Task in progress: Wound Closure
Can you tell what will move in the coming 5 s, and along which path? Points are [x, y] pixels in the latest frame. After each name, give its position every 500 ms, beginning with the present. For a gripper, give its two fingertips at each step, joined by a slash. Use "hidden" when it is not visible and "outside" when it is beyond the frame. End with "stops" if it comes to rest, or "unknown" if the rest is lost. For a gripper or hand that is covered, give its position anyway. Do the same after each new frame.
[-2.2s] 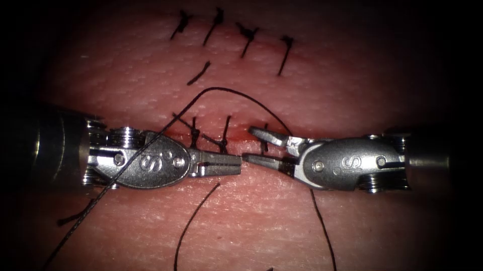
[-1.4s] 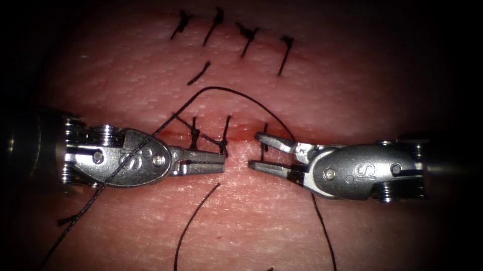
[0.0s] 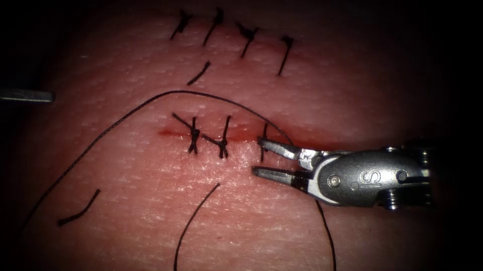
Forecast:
long black suture thread: [200, 120] [200, 121] [200, 122] [202, 114] [222, 90] [264, 83] [297, 110] [302, 125] [264, 113] [337, 209] [329, 235]
left gripper: [53, 96]/[38, 154] [77, 98]/[86, 172] [102, 100]/[134, 190] [134, 92]/[157, 143] [232, 60]/[235, 68] [333, 20]/[336, 27] outside outside outside outside outside
right gripper: [258, 142]/[253, 171] [259, 144]/[254, 173] [261, 146]/[254, 175] [261, 151]/[254, 181] [267, 169]/[261, 198] [273, 191]/[268, 218] stops

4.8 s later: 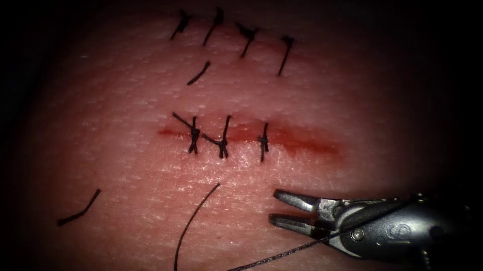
long black suture thread: [332, 235] [325, 235] [325, 233] [317, 231] [309, 232] [304, 233] [302, 233] [275, 231] [245, 117] [243, 134] [233, 134]
left gripper: outside outside [346, 119]/[370, 270] [275, 200]/[264, 270] [229, 199]/[223, 270] [200, 203]/[204, 270] [196, 222]/[198, 270] [208, 235]/[209, 248] [300, 94]/[304, 107] [379, 21]/[381, 30] outside
right gripper: [275, 193]/[269, 218] [272, 192]/[268, 218] [271, 192]/[266, 218] [269, 192]/[264, 218] [267, 193]/[263, 218] [267, 193]/[262, 218] [265, 194]/[260, 219] [265, 194]/[260, 219] [265, 195]/[261, 220] stops

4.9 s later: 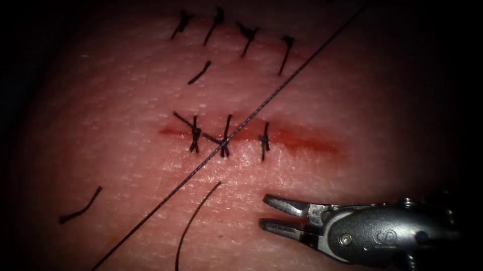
long black suture thread: [234, 133] [230, 136] [250, 153] [287, 180] [325, 207] [340, 218] [340, 218] [340, 218] [340, 218] [336, 226] [287, 172]
left gripper: outside outside outside outside outside outside outside [215, 188]/[211, 270] [222, 225]/[214, 270] [234, 259]/[235, 269] [263, 177]/[267, 188]
right gripper: [264, 198]/[260, 223] [264, 199]/[259, 224] [263, 199]/[258, 225] [262, 200]/[257, 225] [261, 201]/[256, 226] [272, 196]/[267, 221] [292, 188]/[286, 212] [311, 180]/[306, 203] [310, 182]/[306, 205] [310, 181]/[306, 205] [329, 176]/[323, 201]

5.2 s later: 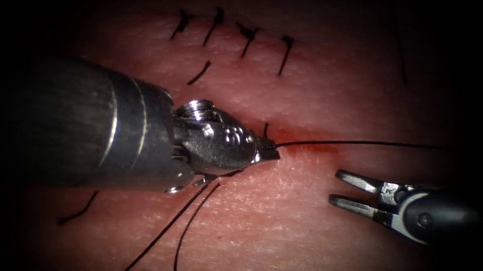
curved suture needle: hidden [190, 268] [205, 242] [220, 216] [235, 190] stops
long black suture thread: [268, 151] [275, 75] [280, 79] [286, 83] [291, 87] stops
short black thread piece: [189, 224] [189, 224] [186, 222] [183, 220] stops
left gripper: [275, 144]/[279, 155] [335, 27]/[340, 38] outside outside outside outside [185, 62]/[201, 184] [160, 111]/[160, 224] [162, 142]/[156, 238] [183, 146]/[178, 213] [208, 152]/[192, 220]
right gripper: [337, 173]/[330, 199] [338, 176]/[331, 202] [334, 178]/[327, 203] [330, 179]/[323, 204] [326, 181]/[318, 205] [324, 180]/[317, 205] [323, 180]/[316, 204] [319, 181]/[313, 205] [317, 181]/[311, 205] [313, 180]/[307, 206] [300, 177]/[294, 216]

